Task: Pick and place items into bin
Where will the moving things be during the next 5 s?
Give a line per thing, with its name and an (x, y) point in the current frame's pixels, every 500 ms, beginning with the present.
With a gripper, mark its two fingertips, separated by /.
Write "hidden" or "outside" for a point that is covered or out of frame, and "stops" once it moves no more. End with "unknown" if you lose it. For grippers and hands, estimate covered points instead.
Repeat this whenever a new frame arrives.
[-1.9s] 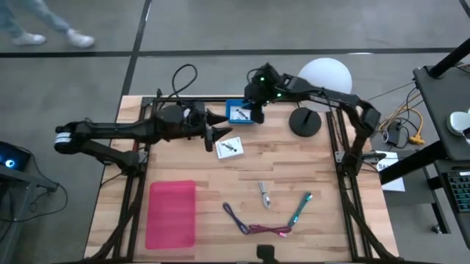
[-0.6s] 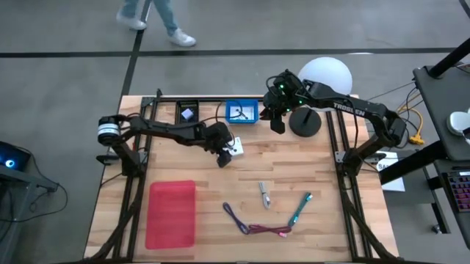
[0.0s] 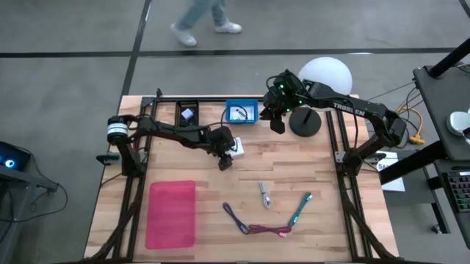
small white product box: (231, 148) (231, 148) (231, 148) (233, 149) (233, 150) (233, 148) (235, 138) (235, 118) (238, 105) (241, 104) (242, 106)
robot's left gripper: (230, 151)/(233, 159) (232, 151)/(235, 160) (232, 153)/(235, 162) (233, 157)/(234, 162) (232, 160)/(232, 161) (234, 157)/(234, 158) (237, 145)/(237, 146) (239, 121)/(239, 122) (235, 110)/(236, 111) (241, 110)/(241, 111) (243, 112)/(243, 113)
robot's right gripper: (260, 119)/(260, 116) (260, 119)/(259, 116) (259, 119)/(259, 116) (259, 119)/(259, 116) (259, 119)/(259, 116) (259, 119)/(259, 116) (263, 119)/(263, 117) (268, 121)/(268, 119) (271, 120)/(272, 117) stops

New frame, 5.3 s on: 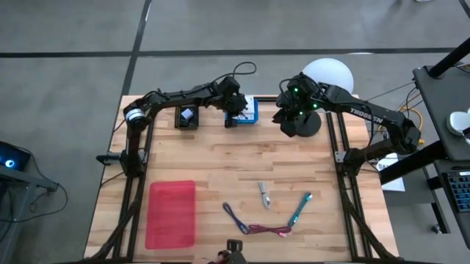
teal bundled cable: (300, 210) (300, 210) (300, 210) (300, 210) (300, 210) (300, 210) (300, 210) (300, 210) (300, 210) (299, 209) (293, 203)
robot's left gripper: (242, 111)/(242, 113) (242, 110)/(242, 113) (242, 106)/(244, 113) (244, 102)/(246, 109) (242, 118)/(245, 125) (224, 140)/(228, 147) (218, 151)/(221, 158) stops
robot's right gripper: (272, 122)/(273, 119) (272, 122)/(273, 119) (272, 122)/(273, 120) (272, 124)/(272, 121) (269, 130)/(269, 127) (276, 145)/(276, 142) (276, 157)/(278, 156) (286, 176)/(290, 175) (295, 201)/(304, 201) (294, 209)/(303, 209) (293, 212)/(300, 211)

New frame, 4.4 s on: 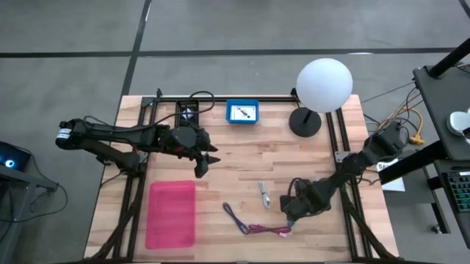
teal bundled cable: (300, 210) (294, 204) (289, 198) (280, 190) (262, 180) (256, 178) (256, 177) (256, 176) (243, 177) (226, 178) (195, 177)
robot's left gripper: (218, 150)/(220, 158) (218, 150)/(220, 158) (218, 151)/(220, 159) (217, 152)/(219, 160) (224, 151)/(226, 159) (235, 161)/(232, 171) (250, 164)/(247, 173) (256, 165)/(253, 174) (255, 170)/(255, 170) (241, 174)/(241, 174) (199, 175)/(199, 175)
robot's right gripper: (296, 207)/(305, 207) (293, 212)/(301, 211) (296, 212)/(297, 212) (280, 197)/(281, 197) (258, 182)/(259, 181) (253, 180)/(254, 180) (252, 178)/(253, 177) (252, 178)/(253, 178) (252, 178)/(253, 178) (258, 184)/(261, 180) (260, 183)/(263, 179)

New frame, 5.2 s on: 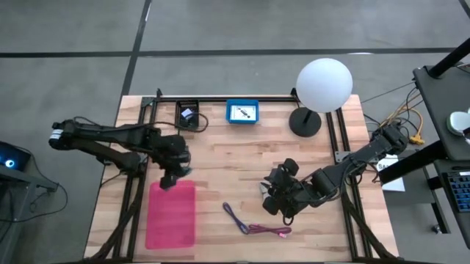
teal bundled cable: (178, 176) (168, 184) (168, 189) (172, 192) stops
white bundled cable: (264, 195) (264, 195) (264, 195) (264, 195) (264, 195) hidden hidden hidden (230, 185) (224, 177) (224, 177)
robot's left gripper: (185, 175)/(185, 175) (177, 182)/(177, 182) (178, 188)/(178, 188) (179, 187)/(179, 190) (188, 185)/(188, 188) (195, 166)/(195, 169) (196, 165)/(196, 169) (196, 166)/(196, 169) (213, 162)/(212, 166) (217, 173)/(215, 176) (223, 170)/(220, 179)
robot's right gripper: (262, 182)/(264, 179) (263, 181)/(264, 178) (263, 180)/(264, 177) (263, 179)/(264, 176) (262, 178)/(267, 174) (263, 194)/(271, 190) (262, 201)/(269, 197) (265, 202)/(266, 201) (231, 190)/(231, 189) (225, 184)/(225, 183) (225, 184)/(225, 184)

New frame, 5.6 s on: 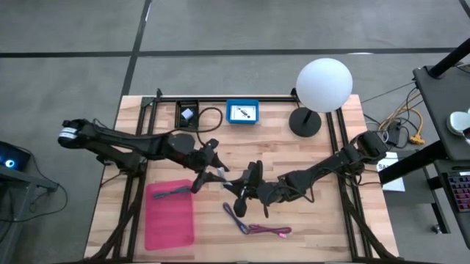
white bundled cable: (223, 177) (222, 179) (203, 186) (191, 187) (180, 189) (176, 195) stops
robot's left gripper: (229, 172)/(227, 180) (227, 177)/(227, 178) (213, 181)/(213, 182) (176, 183)/(176, 184) (172, 185)/(172, 187) (172, 183)/(174, 190) (201, 183)/(200, 191) stops
robot's right gripper: (224, 184)/(224, 184) (223, 186)/(223, 186) (235, 199)/(236, 196) (239, 198)/(240, 195) (239, 198)/(240, 195) (239, 198)/(240, 195) (240, 205)/(242, 201) (270, 229)/(270, 220) (280, 231)/(279, 222) (286, 233)/(285, 226) (288, 231)/(288, 231)

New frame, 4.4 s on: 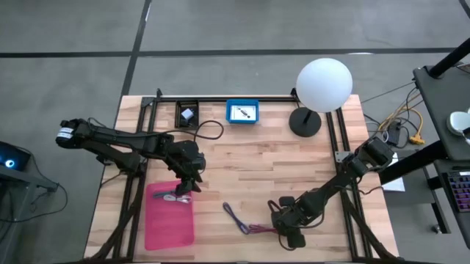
maroon bundled cable: (269, 230) (268, 231) (253, 221) (237, 189) (235, 180) (236, 179) (233, 182) (223, 188) (215, 193) (196, 196) (169, 198)
robot's left gripper: (202, 183)/(201, 191) (201, 183)/(200, 191) (201, 183)/(200, 191) (217, 181)/(214, 190) (237, 172)/(234, 182) (238, 174)/(236, 182) (237, 177)/(237, 178) (216, 186)/(216, 187) (212, 188)/(211, 189) (198, 190)/(198, 190) (170, 189)/(170, 189)
robot's right gripper: (286, 233)/(284, 225) (289, 231)/(289, 230) (266, 231)/(266, 231) (243, 204)/(243, 203) (237, 192)/(237, 192) (237, 193)/(237, 193) (237, 194)/(237, 194) (238, 204)/(238, 204) (237, 203)/(238, 203) (243, 212)/(245, 204) (244, 210)/(247, 202)

